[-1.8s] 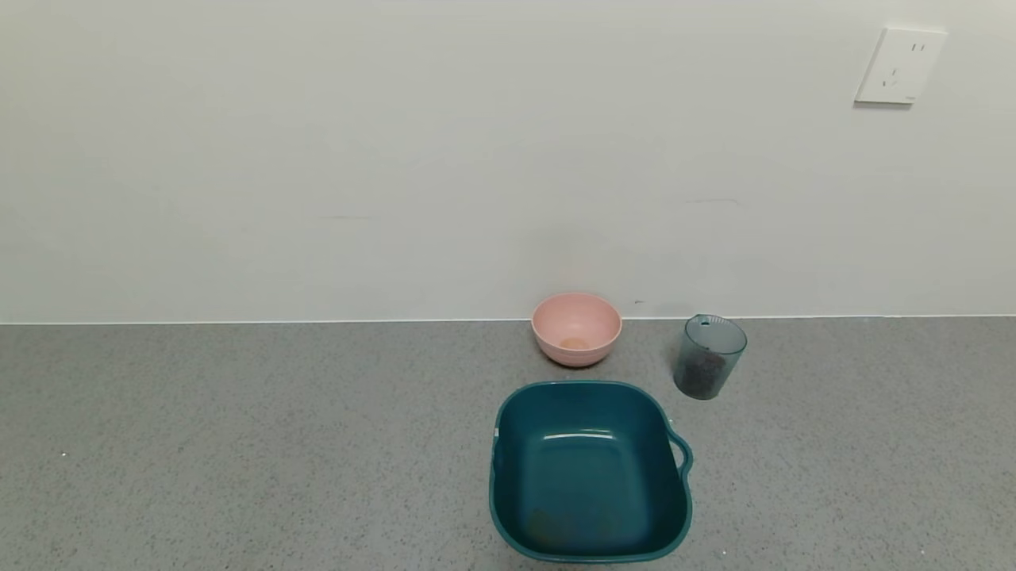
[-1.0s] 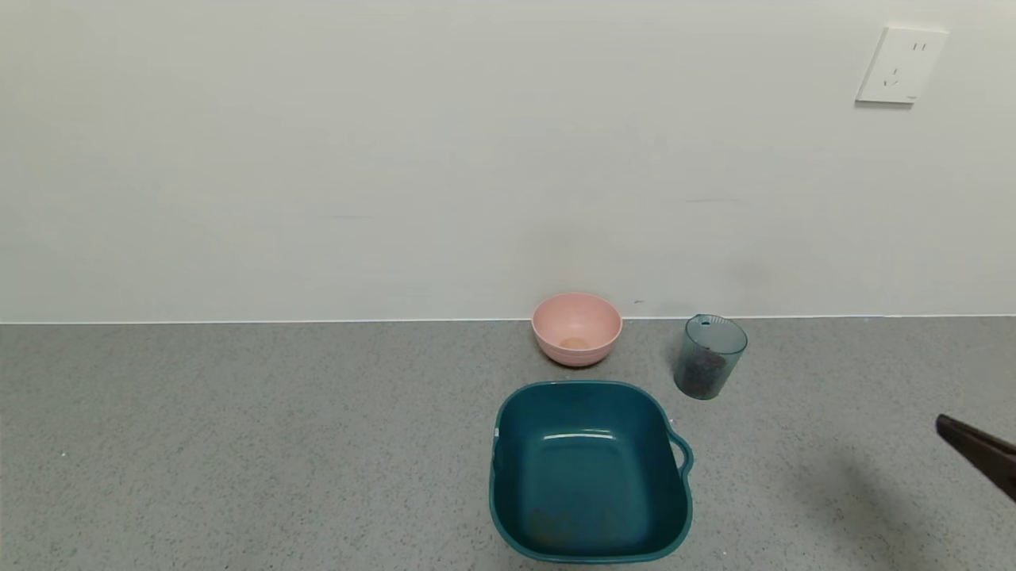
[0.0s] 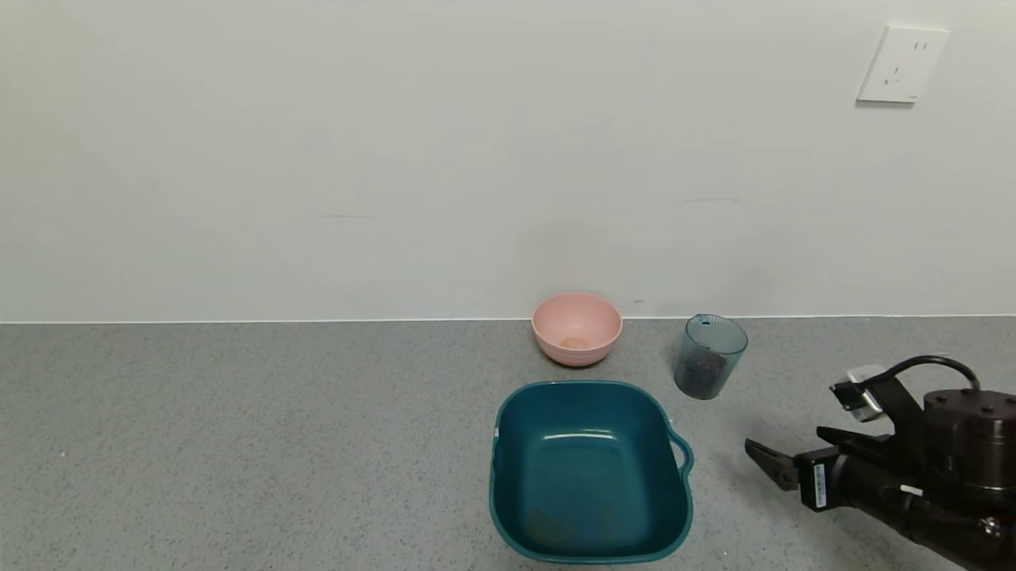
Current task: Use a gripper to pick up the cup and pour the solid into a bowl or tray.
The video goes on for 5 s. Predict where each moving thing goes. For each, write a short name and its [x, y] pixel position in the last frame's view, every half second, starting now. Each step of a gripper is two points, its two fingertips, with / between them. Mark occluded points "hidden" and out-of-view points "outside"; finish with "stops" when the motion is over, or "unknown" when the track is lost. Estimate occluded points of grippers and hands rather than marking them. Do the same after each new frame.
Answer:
translucent blue cup: [708, 355] [708, 355] [708, 355] [708, 355] [708, 355] [708, 355] [708, 355] [708, 352] [714, 336] [713, 308] [709, 281]
brown coffee beans: [702, 371] [702, 371] [702, 371] [702, 371] [702, 371] [702, 371] [702, 371] [703, 367] [709, 353] [710, 328] [709, 304]
robot's right gripper: [751, 444]/[820, 430] [716, 418]/[778, 408] [694, 394]/[753, 386] [683, 372]/[740, 364] [678, 360]/[734, 352] [675, 357]/[731, 349] [680, 357]/[724, 351] [681, 356]/[725, 350] [686, 347]/[732, 339] [686, 312]/[737, 298] [678, 294]/[731, 264]

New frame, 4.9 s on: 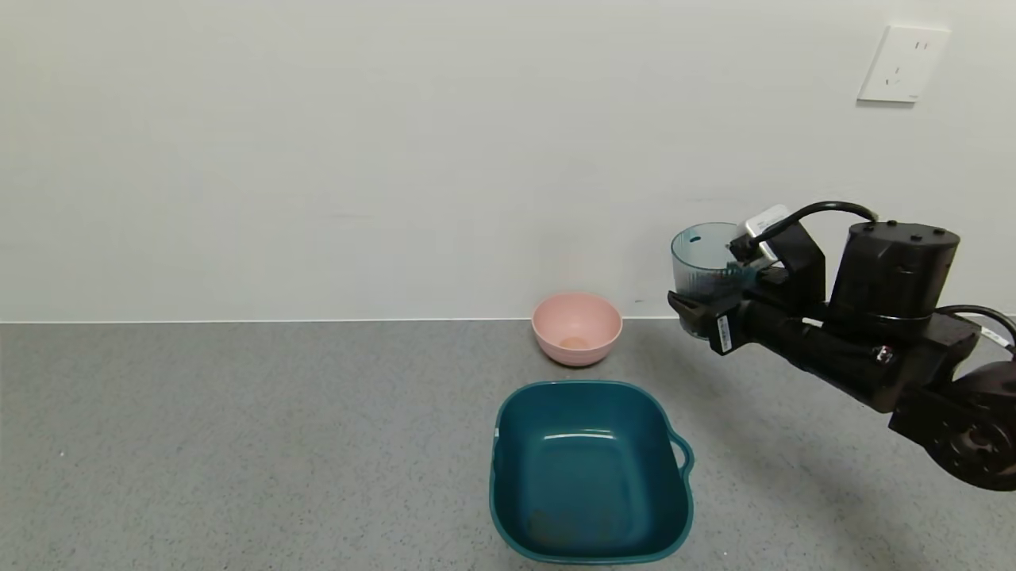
translucent blue cup: [710, 279] [702, 291] [694, 303] [682, 316] [665, 347] [663, 358] [661, 368] stops
brown coffee beans: [710, 303] [705, 311] [700, 319] [694, 329] [681, 357] [677, 369] [673, 379] [670, 382] [659, 386] [649, 396] [612, 444]
robot's right gripper: [678, 295]/[731, 268] [673, 301]/[725, 261] [669, 336]/[713, 286] [666, 352]/[702, 297] [654, 382]/[681, 324] [652, 397]/[670, 337] [656, 397]/[666, 336] [663, 393]/[665, 333] [672, 391]/[668, 332] [677, 389]/[667, 331] [675, 393]/[660, 336]

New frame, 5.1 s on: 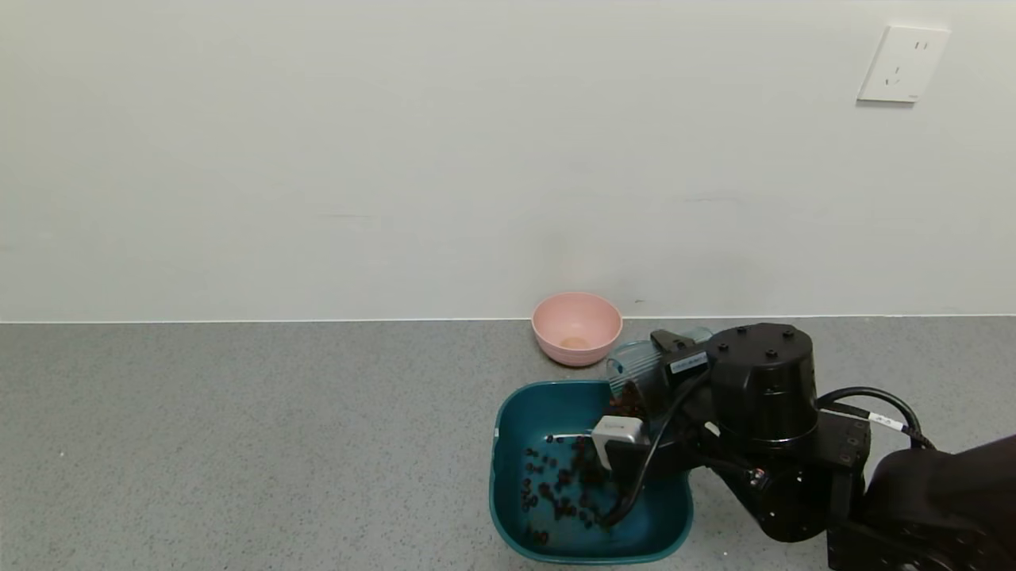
translucent blue cup: [664, 371] [662, 374] [663, 377] [663, 380] [664, 384] [665, 386] [667, 387] [670, 384] [675, 381] [683, 380] [690, 377]
brown coffee beans: [606, 452] [581, 479] stops
robot's right gripper: [675, 393]/[660, 337] [676, 396]/[660, 340] [678, 399]/[659, 343] [679, 401]/[659, 346] [678, 405]/[658, 350] [678, 408]/[658, 353] [679, 408]/[659, 353] [684, 406]/[664, 351] [688, 404]/[669, 348] [687, 403]/[687, 344] [689, 409]/[709, 350]

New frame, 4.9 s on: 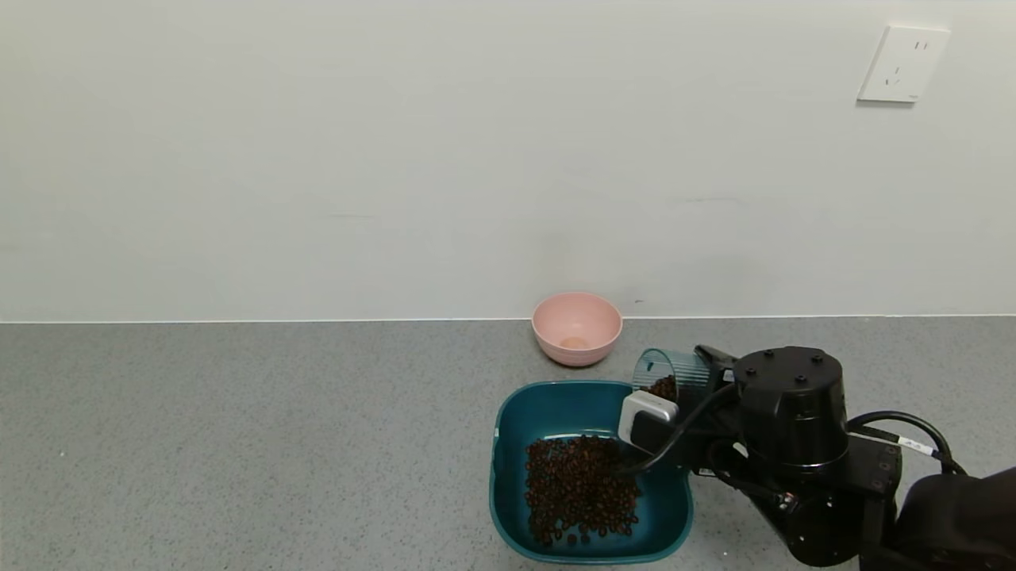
translucent blue cup: [687, 382] [697, 363] [707, 344] [722, 326] [733, 317] [729, 325] [716, 332] [710, 334] [703, 336] [692, 341] [684, 345]
robot's right gripper: [688, 411]/[702, 352] [690, 395]/[725, 342] [685, 364]/[737, 328] [692, 341]/[750, 325] [692, 325]/[751, 314] [697, 325]/[753, 320] [685, 339]/[737, 334] [680, 333]/[730, 329] [676, 337]/[723, 333] [661, 339]/[706, 337] [658, 343]/[703, 341]

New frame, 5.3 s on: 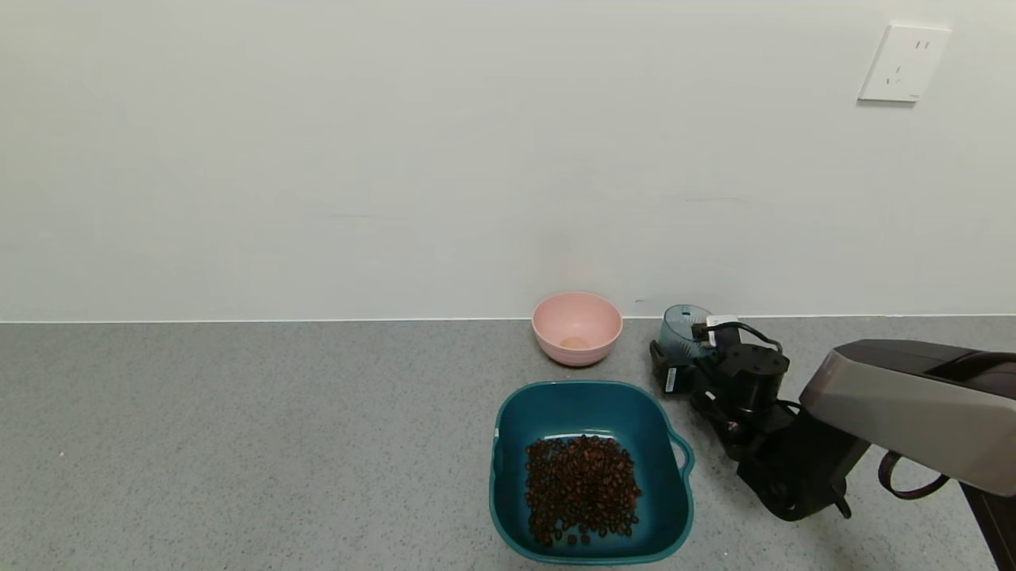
robot's right gripper: [657, 344]/[701, 342] [656, 343]/[707, 341] [655, 342]/[709, 339] [662, 334]/[719, 329] [675, 318]/[737, 312] [717, 303]/[786, 296] [832, 315]/[915, 303] outside outside outside outside

